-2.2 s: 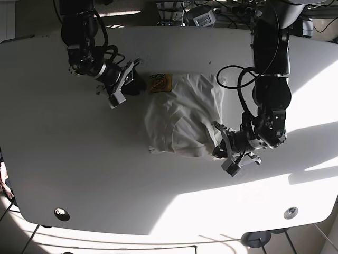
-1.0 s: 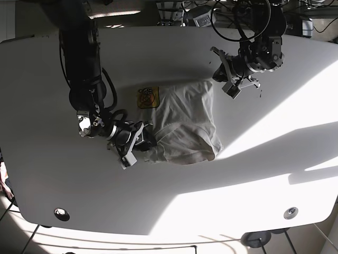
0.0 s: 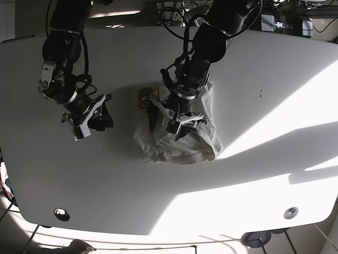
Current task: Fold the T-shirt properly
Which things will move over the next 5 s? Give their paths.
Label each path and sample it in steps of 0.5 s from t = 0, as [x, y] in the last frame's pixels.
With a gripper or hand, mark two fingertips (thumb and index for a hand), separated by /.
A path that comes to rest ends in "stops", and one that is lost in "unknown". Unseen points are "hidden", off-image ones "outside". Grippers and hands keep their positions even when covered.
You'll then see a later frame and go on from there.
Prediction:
white T-shirt with yellow print: [178, 124] [226, 116] [273, 107] [319, 98] [329, 96] stops
robot's left gripper: [177, 140]/[156, 132] [230, 117]/[211, 109] [333, 96]/[318, 89] outside/[337, 103] [267, 137]/[250, 130] [244, 57]/[225, 54] outside outside [234, 3]/[220, 2] [233, 6]/[220, 5] [235, 11]/[221, 11]
robot's right gripper: [109, 127]/[103, 129] [111, 127]/[104, 130] [110, 127]/[104, 130] [110, 118]/[103, 120] [112, 108]/[105, 111] [95, 54]/[88, 55] outside [114, 2]/[109, 2] [111, 13]/[105, 13] [114, 13]/[108, 14] [114, 15]/[108, 15]

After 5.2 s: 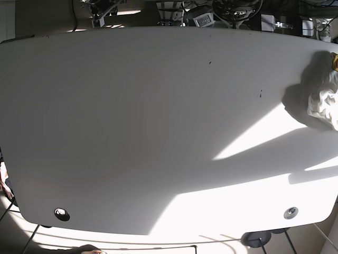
white T-shirt with yellow print: [329, 96] [329, 96] [329, 96] [329, 96] [329, 96] [329, 96] [329, 96] [329, 96] [329, 96] [327, 102] [324, 110]
robot's right gripper: [114, 16]/[108, 16] [114, 17]/[109, 18] [116, 19]/[110, 19] [115, 22]/[109, 22] [115, 22]/[110, 22] [116, 22]/[110, 22] stops

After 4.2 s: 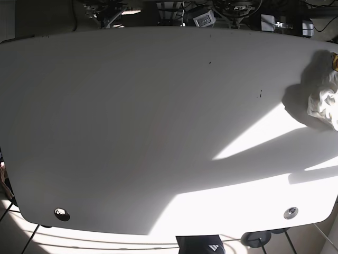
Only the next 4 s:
white T-shirt with yellow print: [329, 96] [326, 105] [323, 114] [289, 177] hidden hidden hidden hidden hidden
human hand: outside outside [307, 123]/[323, 115] [274, 187]/[285, 174] outside outside outside outside outside

